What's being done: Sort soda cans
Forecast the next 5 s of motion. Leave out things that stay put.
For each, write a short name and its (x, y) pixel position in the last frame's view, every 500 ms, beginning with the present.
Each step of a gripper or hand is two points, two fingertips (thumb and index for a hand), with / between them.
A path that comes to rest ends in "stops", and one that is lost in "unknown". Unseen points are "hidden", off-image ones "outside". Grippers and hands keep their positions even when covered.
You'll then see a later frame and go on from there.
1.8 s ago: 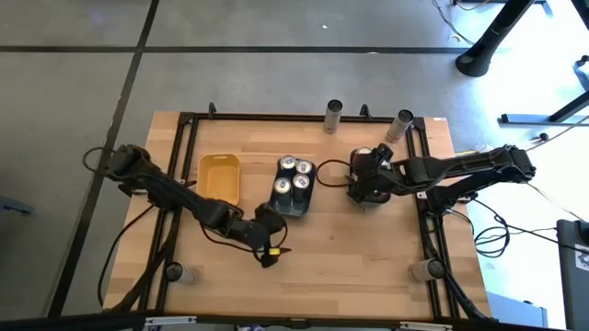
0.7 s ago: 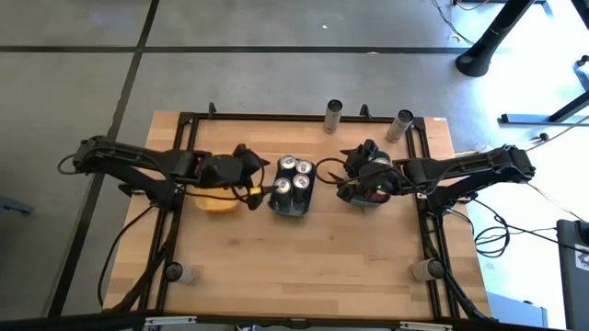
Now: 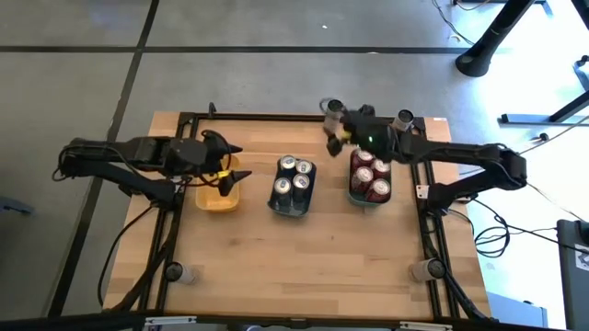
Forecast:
silver can: (332, 117) (332, 117) (332, 117) (332, 117) (332, 117) (322, 120) (292, 120) (265, 136) (244, 143) (233, 155) (232, 163)
robot's left gripper: (242, 148)/(251, 170) (239, 148)/(248, 169) (239, 148)/(248, 170) (238, 148)/(247, 171) (238, 148)/(247, 171) (238, 148)/(247, 171) (238, 147)/(247, 169) (227, 139)/(237, 161) (214, 121)/(230, 139) (202, 113)/(219, 129) (201, 113)/(218, 130)
robot's right gripper: (323, 128)/(340, 112) (331, 110)/(350, 98) (326, 97)/(344, 89) (326, 104)/(344, 97) (324, 109)/(341, 103) (317, 111)/(327, 105) (289, 114)/(299, 105) (267, 133)/(275, 121) (247, 143)/(253, 131) (226, 152)/(231, 138) (227, 165)/(231, 152)

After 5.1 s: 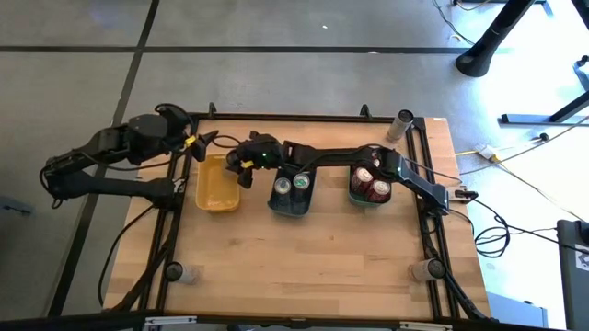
robot's left gripper: (201, 114)/(218, 130) (201, 115)/(218, 131) (200, 116)/(217, 133) (201, 116)/(217, 133) (207, 128)/(220, 147) (232, 175)/(232, 201) (212, 219)/(213, 245) (184, 257)/(194, 280) (169, 261)/(184, 281) stops
robot's right gripper: (227, 165)/(231, 152) (228, 166)/(233, 151) (227, 167)/(233, 152) (227, 166)/(235, 147) (244, 172)/(248, 149) (287, 199)/(287, 175) (307, 202)/(310, 178) (306, 212)/(308, 188) stops

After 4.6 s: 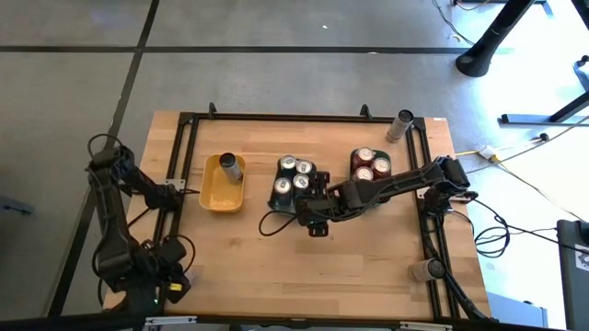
silver can: (180, 274) hidden hidden hidden hidden hidden hidden hidden (213, 166) stops
robot's left gripper: (170, 263)/(186, 281) (167, 266)/(184, 285) (171, 267)/(186, 285) (180, 268)/(189, 280) (194, 230)/(202, 243) (215, 187)/(224, 199) (199, 177)/(209, 188) (203, 168)/(213, 178) (207, 161)/(217, 170) (203, 161)/(217, 173) (205, 148)/(218, 161)
robot's right gripper: (306, 214)/(307, 191) (304, 216)/(305, 193) (304, 217)/(305, 194) (314, 217)/(314, 193) (322, 212)/(324, 189) (332, 206)/(335, 182) (337, 199)/(338, 175) (336, 193)/(341, 172) (333, 195)/(338, 173) (333, 195)/(337, 174) (333, 190)/(340, 169)

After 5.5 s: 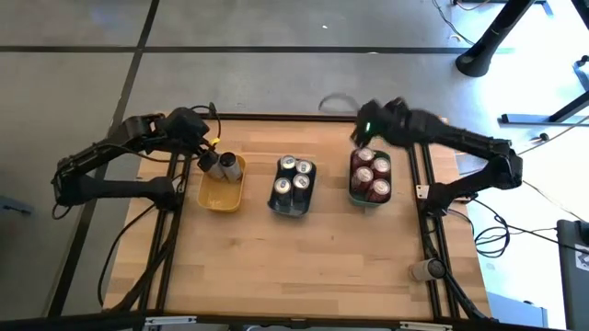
silver can: (399, 126) (399, 126) (399, 126) (399, 126) (399, 127) (396, 128) (391, 121) (355, 110) (306, 142) (286, 157) (279, 162)
robot's left gripper: (205, 142)/(218, 155) (205, 141)/(218, 154) (206, 141)/(219, 154) (206, 141)/(219, 154) (206, 141)/(219, 154) (206, 141)/(219, 154) (206, 140)/(219, 153) (220, 136)/(230, 150) (252, 146)/(255, 156) (263, 159)/(263, 159) (264, 164)/(264, 164)
robot's right gripper: (358, 126)/(377, 111) (392, 100)/(414, 92) (391, 107)/(412, 100) (389, 116)/(409, 109) (389, 125)/(408, 116) (390, 129)/(406, 121) (388, 121)/(401, 114) (357, 110)/(369, 101) (309, 138)/(316, 124) (290, 163)/(294, 146) (278, 160)/(282, 143)

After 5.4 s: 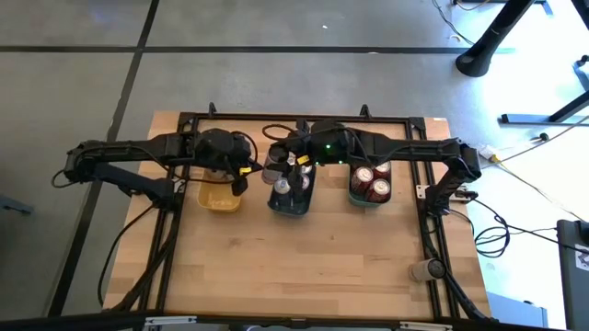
silver can: (273, 165) (259, 172) (245, 177) (235, 179) (224, 180) (223, 184) (222, 184) (223, 185) (224, 188) (223, 187) (220, 185)
robot's left gripper: (263, 168)/(263, 168) (229, 146)/(229, 147) (220, 141)/(220, 142) (225, 143)/(225, 143) (225, 143)/(225, 143) (225, 143)/(225, 143) (225, 143)/(226, 144) (225, 144)/(225, 144) stops
robot's right gripper: (268, 162)/(272, 145) (257, 170)/(260, 154) (239, 178)/(242, 162) (228, 180)/(231, 164) (216, 183)/(219, 167) (217, 185)/(221, 170) (215, 186)/(221, 167) (217, 186)/(222, 166) (237, 202)/(239, 185) (233, 195)/(233, 195) (229, 193)/(230, 191)

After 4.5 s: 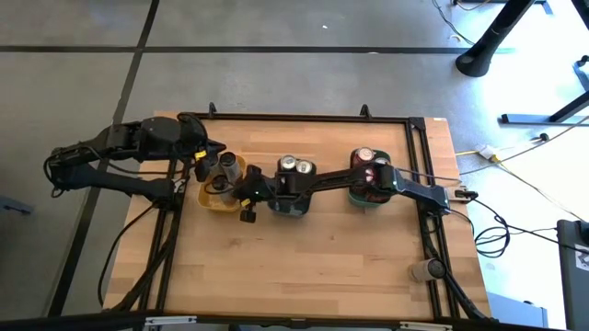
human hand: outside outside outside outside outside outside (64, 286)/(71, 293) (75, 159)/(81, 168) (70, 89)/(76, 91) outside outside
robot's right gripper: (233, 196)/(233, 194) (230, 193)/(230, 192) (230, 195)/(230, 194) (262, 204)/(262, 202) (323, 218)/(323, 217) (374, 244)/(374, 242) (420, 272)/(421, 269) (429, 285)/(439, 261) (435, 283)/(442, 260) (431, 281)/(440, 261) (428, 281)/(436, 260)

